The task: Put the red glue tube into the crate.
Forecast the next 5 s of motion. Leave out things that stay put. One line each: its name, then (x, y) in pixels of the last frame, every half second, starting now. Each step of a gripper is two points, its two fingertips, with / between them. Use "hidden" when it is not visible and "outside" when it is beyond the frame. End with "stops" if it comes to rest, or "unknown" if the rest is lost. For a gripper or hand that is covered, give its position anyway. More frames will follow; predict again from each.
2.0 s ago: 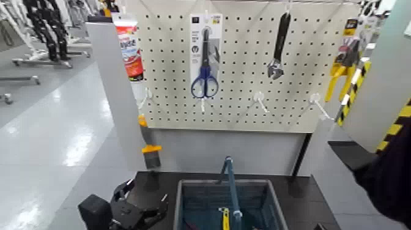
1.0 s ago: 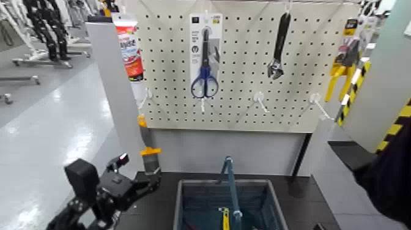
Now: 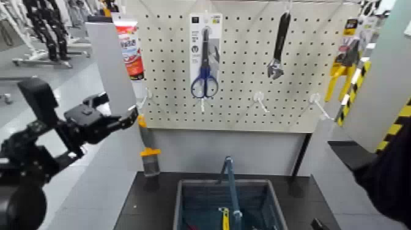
red and white glue tube: (131, 53) (131, 53) (131, 53) (131, 53) (132, 53) (134, 51) (128, 42) (123, 28) (153, 36) (195, 71) (209, 104)
robot's left gripper: (107, 97)/(136, 110) (113, 72)/(138, 85) (117, 57)/(141, 71) (125, 56)/(144, 71) (136, 57)/(147, 66) (142, 58)/(144, 60) (138, 52)/(140, 53) (127, 30)/(129, 31) (162, 37)/(163, 38) (206, 77)/(207, 78) (221, 114)/(222, 115)
robot's right gripper: outside/(314, 223) (273, 229)/(314, 221) (270, 226)/(311, 217) (268, 224)/(309, 215) (267, 224)/(308, 215) (266, 223)/(307, 214) stops

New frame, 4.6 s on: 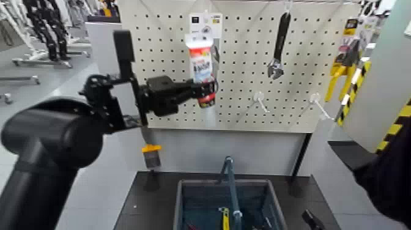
red and white glue tube: (204, 78) (210, 111) (215, 141) (213, 159) (214, 176) (215, 188) (216, 197) (221, 210) (229, 214) (232, 215) (232, 215)
robot's left gripper: (211, 85)/(213, 86) (222, 120)/(224, 121) (221, 145)/(222, 147) (218, 162)/(219, 163) (221, 179)/(222, 181) (220, 190)/(221, 191) (219, 194)/(222, 198) (211, 181)/(220, 197) (202, 171)/(215, 189) (174, 162)/(197, 180) (149, 180)/(180, 196)
robot's right gripper: (265, 224)/(305, 214) (264, 224)/(304, 215) (264, 224)/(305, 215) (264, 223)/(305, 214) (264, 223)/(304, 213) (263, 223)/(304, 213) (263, 223)/(303, 213) (264, 223)/(304, 214) (266, 224)/(307, 215) (271, 227)/(313, 220) outside/(318, 227)

